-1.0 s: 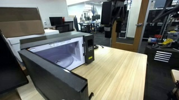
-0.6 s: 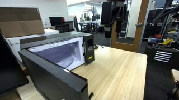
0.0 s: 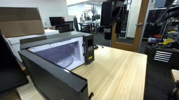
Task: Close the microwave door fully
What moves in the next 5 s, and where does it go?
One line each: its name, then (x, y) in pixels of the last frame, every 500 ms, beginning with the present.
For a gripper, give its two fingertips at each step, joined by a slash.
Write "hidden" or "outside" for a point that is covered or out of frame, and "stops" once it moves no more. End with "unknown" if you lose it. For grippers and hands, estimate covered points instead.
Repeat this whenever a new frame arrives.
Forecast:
black microwave door with green handle: (54, 80) (54, 80) (54, 80) (54, 80) (54, 80) (54, 80) (59, 79) (63, 73) (62, 67) (58, 64) (55, 62)
black two-finger robot gripper: (108, 39)/(118, 33) (102, 54)/(113, 42) (77, 75)/(95, 51) (11, 98)/(71, 65) (1, 99)/(46, 92) (0, 99)/(41, 99) (38, 87)/(62, 90) (71, 64)/(82, 70) (84, 47)/(89, 52) (85, 40)/(89, 44) (80, 37)/(84, 41)

